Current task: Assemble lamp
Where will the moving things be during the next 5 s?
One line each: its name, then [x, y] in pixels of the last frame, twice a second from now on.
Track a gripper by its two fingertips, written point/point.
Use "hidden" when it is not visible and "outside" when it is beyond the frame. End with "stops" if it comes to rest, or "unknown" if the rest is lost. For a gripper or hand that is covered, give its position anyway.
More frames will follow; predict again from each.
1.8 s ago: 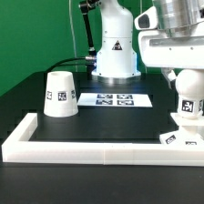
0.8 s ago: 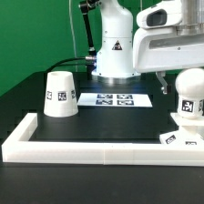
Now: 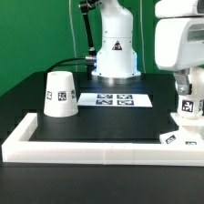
gripper: [187, 93]/outside [190, 95]/[197, 88] [190, 95]/[195, 89] [185, 94]/[200, 89] [177, 93]/outside [173, 92]/outside [172, 90]/outside [178, 89]/[202, 95] [185, 87]/[198, 96] [186, 87]/[197, 98] [180, 87]/outside

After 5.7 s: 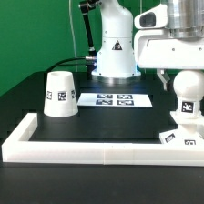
gripper: [173, 91]/outside [175, 91]/outside [177, 93]/outside [186, 95]/[202, 88] [189, 96]/[194, 88] [188, 95]/[194, 89] [181, 94]/[200, 89] [176, 93]/outside [173, 92]/outside [172, 91]/outside [174, 89]/[202, 94]

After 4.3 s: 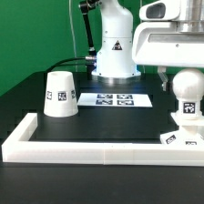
gripper: [172, 91]/outside [172, 90]/outside [177, 88]/[199, 95] [181, 88]/[198, 97] [179, 87]/outside [177, 89]/outside [178, 91]/outside [178, 93]/outside [182, 95]/[202, 88] [188, 97]/[195, 89] [187, 96]/[195, 90]

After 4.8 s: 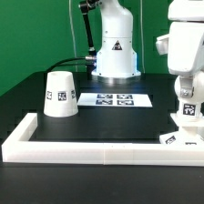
white lamp bulb: [191, 95] [191, 95] [191, 94] [191, 94] [189, 94] [187, 94] stops
white lamp base: [187, 135] [187, 135] [187, 135] [187, 134] [186, 134] [183, 133] stops
gripper: [188, 96]/[195, 89] [182, 95]/[199, 90] [176, 93]/outside [174, 92]/outside [173, 90]/outside [174, 89]/[202, 95] [175, 86]/outside [178, 81]/outside [179, 82]/outside [171, 78]/outside [127, 84]/[161, 87]

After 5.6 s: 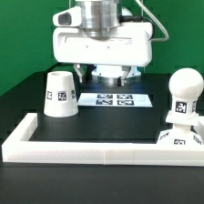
white lamp shade: [61, 95] [61, 95] [61, 95] [61, 95] [61, 95] [61, 95] [61, 95] [62, 95] [66, 91] [73, 86] [95, 71]
gripper: [87, 83]/[119, 86] [88, 84]/[119, 87] [82, 76]/[112, 78] [81, 74]/[112, 76] [74, 68]/[103, 68] [63, 67]/[92, 67] [59, 77]/[87, 79] [67, 82]/[83, 83] [74, 83]/[76, 83] [79, 80]/[81, 80] [110, 60]/[112, 60]

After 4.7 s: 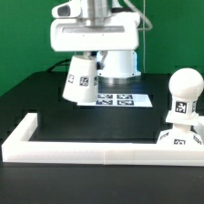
white lamp shade: [82, 80] [104, 65] [106, 64] [126, 52] [143, 43] [161, 33] [176, 28] [181, 43] [185, 58] [183, 72] [181, 85]
white lamp bulb: [185, 93] [185, 93] [185, 93] [185, 93] [185, 93] [185, 93] [185, 93] [185, 93] [185, 93] [183, 93] [181, 93]
white lamp base: [182, 133] [182, 133] [182, 133] [182, 133] [182, 133] [182, 133] [182, 133] [182, 133] [181, 133] [179, 133] [177, 134]
gripper: [90, 72]/[92, 72] [119, 52]/[121, 52] [121, 52]/[123, 52] [141, 37]/[144, 37] [157, 25]/[160, 25] [173, 19]/[175, 19] [202, 10]/outside outside outside [202, 57]/outside [202, 70]/outside

